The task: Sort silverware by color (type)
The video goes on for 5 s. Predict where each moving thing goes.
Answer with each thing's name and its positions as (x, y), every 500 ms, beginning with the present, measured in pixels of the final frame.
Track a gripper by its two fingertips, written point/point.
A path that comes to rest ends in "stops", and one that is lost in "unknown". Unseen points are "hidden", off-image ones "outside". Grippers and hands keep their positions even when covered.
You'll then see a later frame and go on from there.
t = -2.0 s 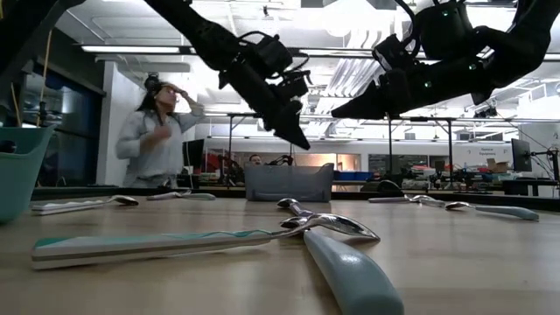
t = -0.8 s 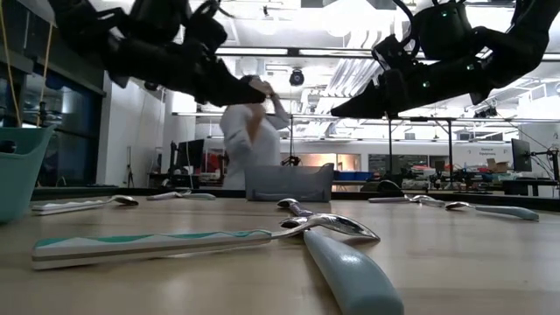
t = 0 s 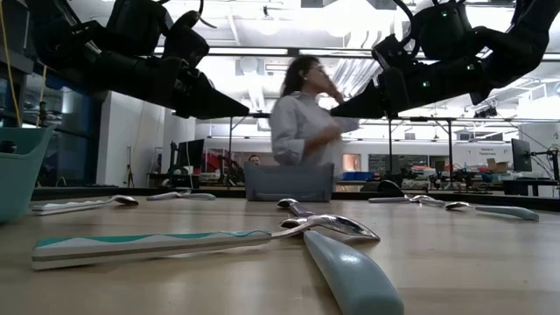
robot's left gripper: (249, 111)/(249, 111) (227, 125)/(227, 125) (219, 123)/(219, 123) (219, 123)/(219, 123) (229, 109)/(229, 109) (224, 123)/(224, 123) (222, 130)/(222, 130) stops
robot's right gripper: (330, 113)/(330, 113) (316, 104)/(316, 104) (320, 104)/(320, 104) (343, 122)/(345, 121) (369, 149)/(370, 146) (375, 169)/(375, 167) (383, 186)/(382, 185) (414, 185)/(413, 183) (388, 185)/(388, 185) (363, 183)/(363, 183) (374, 193)/(374, 193)

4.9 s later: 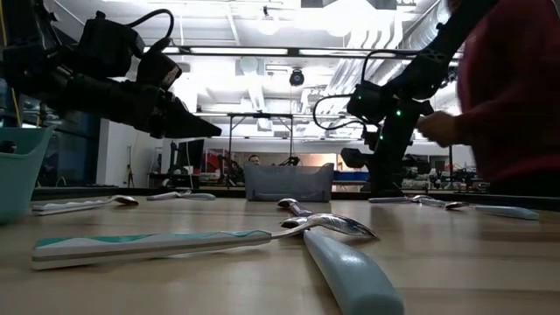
gray-handled spoon: (402, 199) (402, 199) (402, 199) (407, 200) (409, 200) (409, 200) (407, 200) (408, 200) (409, 200) (409, 200) (425, 201)
robot's right gripper: (374, 194)/(374, 194) (376, 192)/(376, 192) (379, 194)/(379, 194) (375, 202)/(375, 202) (389, 184)/(392, 184) (387, 186)/(390, 183) (402, 204)/(399, 199) (398, 205)/(397, 201) (392, 191)/(388, 188) (402, 209)/(394, 204) (397, 207)/(395, 206)

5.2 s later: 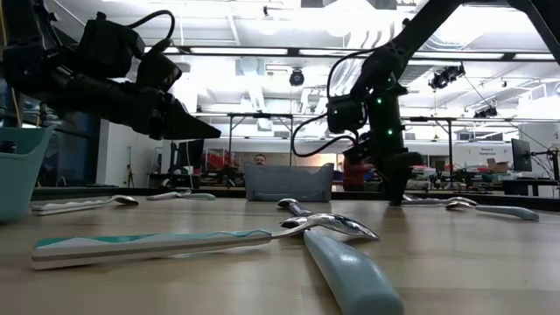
gray-handled spoon: (432, 201) (403, 200) (408, 201) (416, 201) (411, 200) (411, 175) (433, 116) hidden hidden hidden hidden
robot's left gripper: (221, 134)/(221, 134) (220, 135)/(220, 135) (219, 140)/(219, 140) (219, 140)/(219, 140) (219, 140)/(219, 140) (219, 140)/(219, 140) (219, 140)/(219, 140) (219, 140)/(219, 140) (216, 138)/(216, 138) (215, 138)/(215, 138) (215, 148)/(215, 148)
robot's right gripper: (396, 207)/(395, 206) (362, 177)/(362, 177) (408, 187)/(406, 185) (419, 205)/(417, 202) (421, 208)/(420, 208) (395, 192)/(395, 192) (419, 129)/(419, 130) outside outside outside outside

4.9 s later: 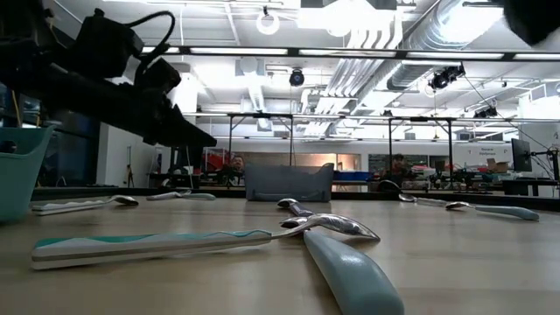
robot's left gripper: (216, 144)/(216, 144) (216, 168)/(216, 168) (213, 162)/(213, 162) (211, 139)/(211, 139) (212, 169)/(210, 169) (211, 184)/(206, 184) (211, 184)/(206, 184) (217, 143)/(214, 142) (204, 151)/(201, 152) (215, 166)/(213, 168) (216, 184)/(212, 187)
robot's right gripper: outside (394, 86)/(394, 86) (319, 125)/(319, 125) (335, 95)/(335, 95) (337, 87)/(337, 87) stops

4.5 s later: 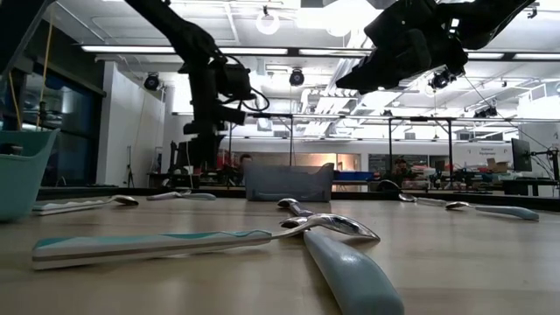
gray-handled spoon: (193, 196) (193, 196) (193, 196) (189, 196) (193, 169) (229, 120) (277, 118) (280, 162) (281, 187) (282, 192) (282, 192)
pale-handled spoon: (167, 195) (167, 195) (167, 195) (152, 195) stops
robot's left gripper: (214, 166)/(212, 168) (216, 184)/(212, 187) (208, 197)/(204, 200) (207, 199)/(205, 200) (214, 169)/(213, 170) (252, 106)/(252, 106) (295, 105)/(296, 104) (298, 148)/(299, 148) (295, 154)/(298, 153) (296, 134)/(297, 134) (276, 121)/(276, 121)

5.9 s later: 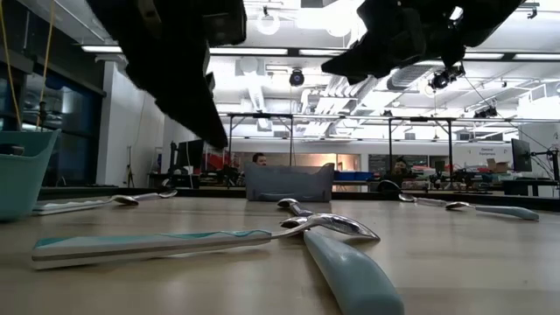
spoon with green and white handle: (201, 242) (201, 242) (198, 242) (193, 235) (201, 230) (204, 195) (131, 102) (17, 31) (4, 101) (4, 121) (4, 137)
spoon with blue-gray handle: (343, 265) (343, 265) (352, 267) (328, 265) (322, 265) (291, 258) (276, 255) stops
robot's left gripper: (225, 145)/(224, 141) (269, 177)/(268, 171) (264, 225)/(259, 227) (246, 210)/(241, 210) (227, 235)/(217, 241) (207, 223)/(206, 224) (157, 82)/(156, 82) outside outside outside outside

